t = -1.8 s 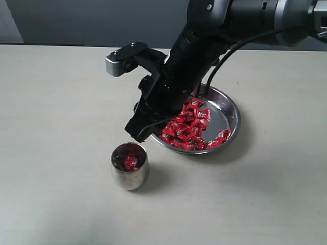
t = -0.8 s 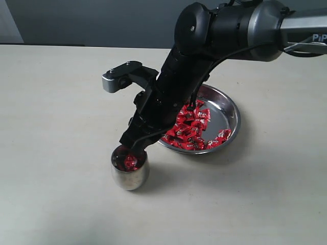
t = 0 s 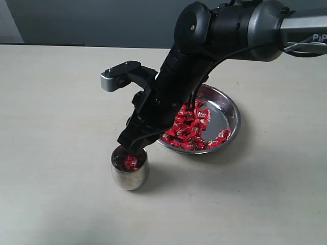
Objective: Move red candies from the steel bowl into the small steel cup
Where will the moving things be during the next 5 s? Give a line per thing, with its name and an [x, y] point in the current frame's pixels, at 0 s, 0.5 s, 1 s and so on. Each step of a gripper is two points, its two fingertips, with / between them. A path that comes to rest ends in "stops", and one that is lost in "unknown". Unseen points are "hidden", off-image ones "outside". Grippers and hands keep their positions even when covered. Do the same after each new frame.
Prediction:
robot's right gripper: [128, 154]/[136, 147] [128, 155]/[136, 148] [130, 154]/[137, 148] [130, 155]/[138, 148] [130, 155]/[138, 148] [124, 151]/[132, 145] [128, 166]/[136, 159] [123, 167]/[137, 155] [176, 108]/[190, 96] [191, 120]/[204, 109] [194, 110]/[207, 104]

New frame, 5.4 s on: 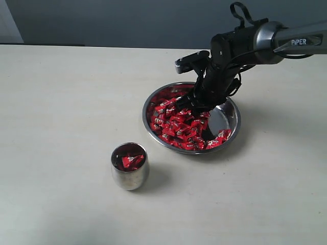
red wrapped candy: [202, 114] hidden hidden hidden [123, 149] [126, 161] stops
robot's right gripper: [194, 115]/[207, 110] [202, 116]/[202, 116] [193, 103]/[193, 103] [148, 120]/[149, 120] [127, 149]/[127, 149] [127, 159]/[131, 156] [130, 144]/[142, 134] [184, 118]/[195, 113] [193, 127]/[203, 121] [195, 125]/[204, 120] [200, 121]/[200, 121]

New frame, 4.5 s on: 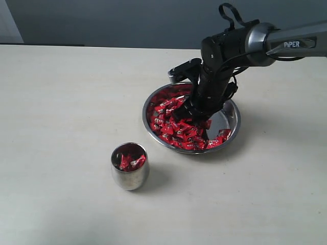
red wrapped candy: [203, 125] hidden hidden [131, 129] [133, 154] stops
robot's right gripper: [195, 125]/[204, 120] [200, 121]/[200, 121] [174, 101]/[175, 101] [127, 126]/[128, 126] [132, 151]/[132, 151] [132, 155]/[134, 154] [125, 152]/[136, 145] [160, 113]/[171, 104] [186, 99]/[198, 94] [186, 122]/[197, 117] [189, 132]/[203, 125]

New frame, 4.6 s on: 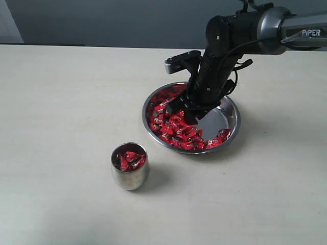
red wrapped candy: [199, 143] [199, 142] [200, 140] [200, 137] [198, 123] [197, 134] [203, 141] [204, 144] [201, 143] hidden [137, 144]
robot's right gripper: [185, 122]/[197, 117] [189, 132]/[203, 125] [196, 138]/[199, 137] [194, 132]/[194, 132] [191, 111]/[191, 111] [190, 110]/[191, 110] [197, 127]/[208, 120] [196, 143]/[210, 135] [196, 140]/[203, 136] [160, 117]/[167, 115] [129, 141]/[137, 137]

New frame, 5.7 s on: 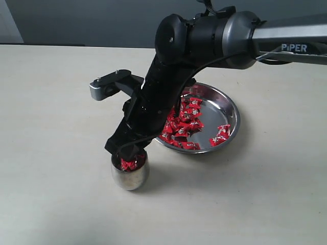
red wrapped candy: [129, 162] [126, 161] [126, 158] [126, 156] [126, 156] [128, 158] stops
red wrapped candy: [181, 105] [181, 105] [181, 105] [181, 105] [181, 105] [181, 105] [181, 106] [179, 108] [178, 110] [176, 104] [163, 109]
robot's right gripper: [122, 160]/[129, 154] [119, 158]/[130, 150] [117, 150]/[128, 142] [129, 116]/[141, 109] [175, 93]/[186, 89] [196, 122]/[207, 118] [192, 123]/[203, 120] [181, 114]/[192, 111] [184, 119]/[185, 119] [182, 108]/[182, 108] [152, 115]/[152, 115]

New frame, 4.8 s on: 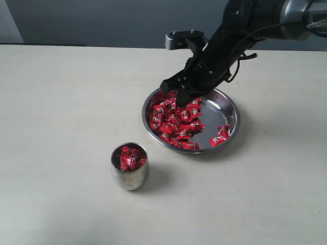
red wrapped candy: [128, 158] [129, 159] [129, 161] [130, 163] stops
red wrapped candy: [174, 97] [147, 127] [126, 154] [126, 158] [124, 158] [122, 154] [122, 151] stops
robot's right gripper: [179, 104]/[179, 104] [131, 135]/[131, 135] [129, 152]/[129, 152] [130, 157]/[130, 157] [128, 159]/[130, 157] [122, 158]/[133, 150] [121, 145]/[132, 137] [143, 115]/[150, 111] [190, 83]/[190, 83] [191, 121]/[202, 118] [189, 122]/[200, 119]

